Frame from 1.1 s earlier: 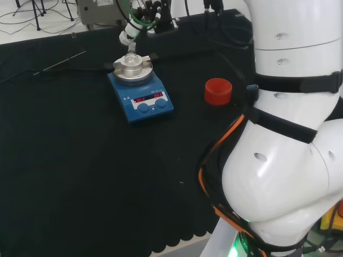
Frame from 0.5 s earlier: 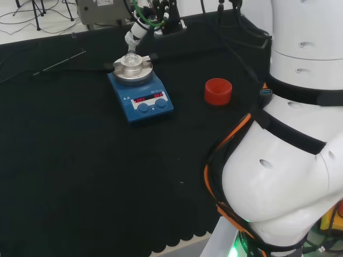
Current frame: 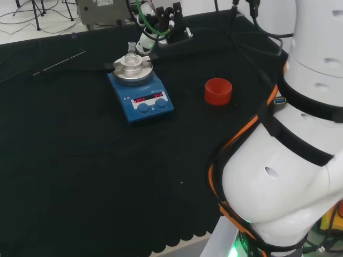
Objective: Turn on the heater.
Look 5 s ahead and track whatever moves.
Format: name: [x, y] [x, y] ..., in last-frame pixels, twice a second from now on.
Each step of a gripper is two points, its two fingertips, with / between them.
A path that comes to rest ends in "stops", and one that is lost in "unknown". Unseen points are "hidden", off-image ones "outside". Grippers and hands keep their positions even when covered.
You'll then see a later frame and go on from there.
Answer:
robot gripper: [137, 49]/[145, 55] [144, 54]/[153, 60] [147, 56]/[157, 62] [148, 62]/[159, 67] [149, 78]/[161, 82] [149, 88]/[161, 92] [147, 94]/[160, 99] [144, 100]/[156, 104] [144, 104]/[157, 109] stops

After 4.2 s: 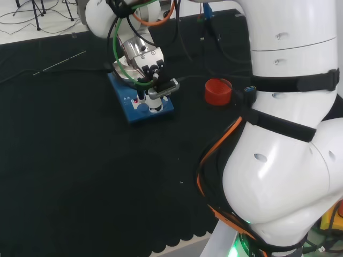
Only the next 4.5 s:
robot gripper: [145, 105]/[157, 111] [145, 105]/[158, 111] [145, 105]/[159, 111] [146, 105]/[159, 111] [146, 106]/[159, 112] [146, 107]/[160, 113] [146, 108]/[160, 114] [145, 105]/[158, 110] [143, 100]/[156, 105] [142, 97]/[154, 102]

